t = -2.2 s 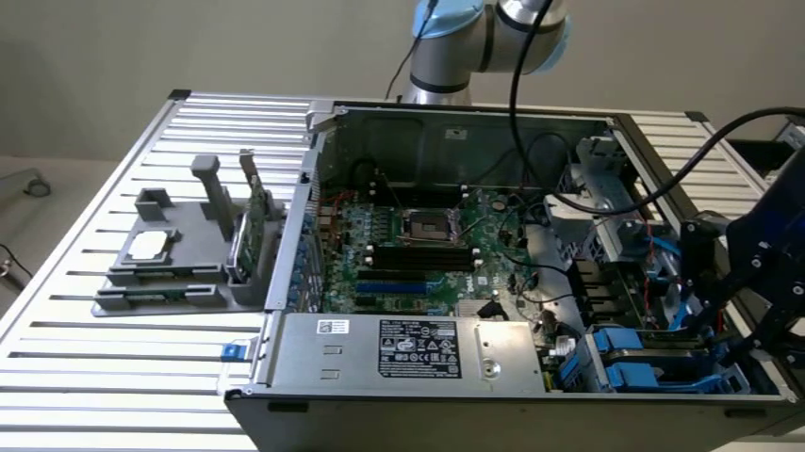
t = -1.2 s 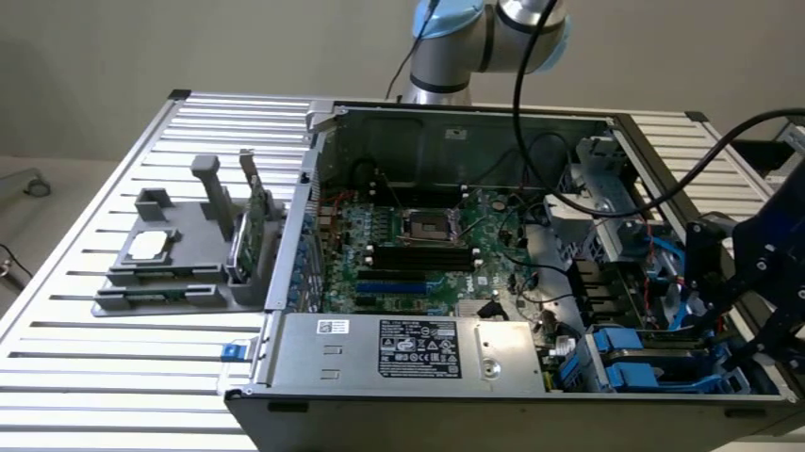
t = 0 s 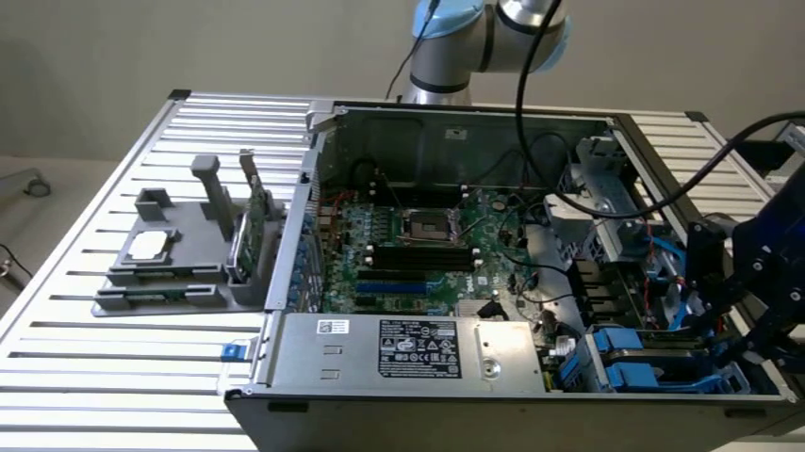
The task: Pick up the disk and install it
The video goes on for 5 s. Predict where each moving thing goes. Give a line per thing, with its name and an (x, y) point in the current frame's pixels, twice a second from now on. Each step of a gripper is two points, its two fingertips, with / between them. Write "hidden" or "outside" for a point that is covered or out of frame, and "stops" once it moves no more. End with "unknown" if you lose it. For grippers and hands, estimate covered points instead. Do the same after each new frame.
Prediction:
gripper: (725, 359)/(697, 332) (713, 349)/(706, 342) (713, 349)/(706, 342) (706, 349)/(700, 342) (706, 346)/(699, 339) (699, 346)/(693, 339) (693, 349)/(686, 342) (689, 354)/(683, 346) (686, 352)/(680, 345) (683, 348)/(678, 340) (681, 348)/(675, 341)

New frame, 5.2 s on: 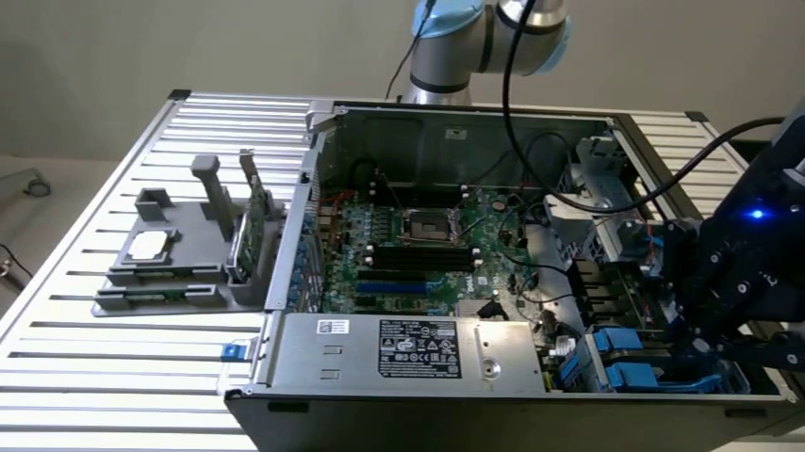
gripper: (679, 348)/(674, 341) (675, 341)/(670, 334) (673, 337)/(668, 330) (674, 336)/(669, 329) (673, 334)/(669, 327) stops

